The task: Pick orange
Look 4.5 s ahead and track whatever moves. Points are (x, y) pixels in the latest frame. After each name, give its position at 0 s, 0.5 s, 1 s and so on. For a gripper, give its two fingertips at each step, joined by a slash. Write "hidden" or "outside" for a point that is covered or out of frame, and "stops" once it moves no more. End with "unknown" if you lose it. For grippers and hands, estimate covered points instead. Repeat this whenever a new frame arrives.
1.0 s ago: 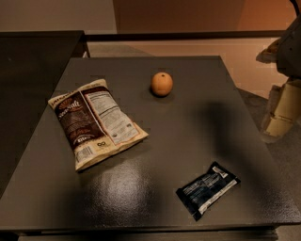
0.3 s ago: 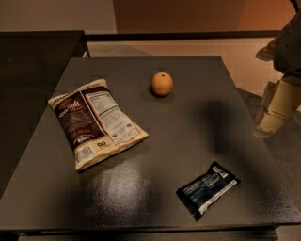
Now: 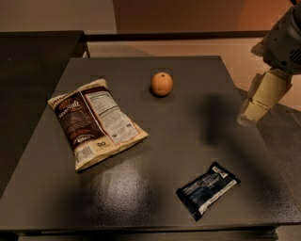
orange: (162, 84) (162, 84) (162, 84) (162, 84) (162, 84) (162, 84) (162, 84) (163, 82) (166, 78) (167, 68)
robot gripper: (244, 124)/(243, 110) (226, 108)/(226, 95) (206, 99)/(207, 86) (185, 94)/(187, 81) (167, 93)/(171, 79) (158, 96)/(162, 81) (154, 97)/(158, 82) (156, 91)/(159, 80) (159, 87)/(162, 75) (159, 77)/(163, 66)

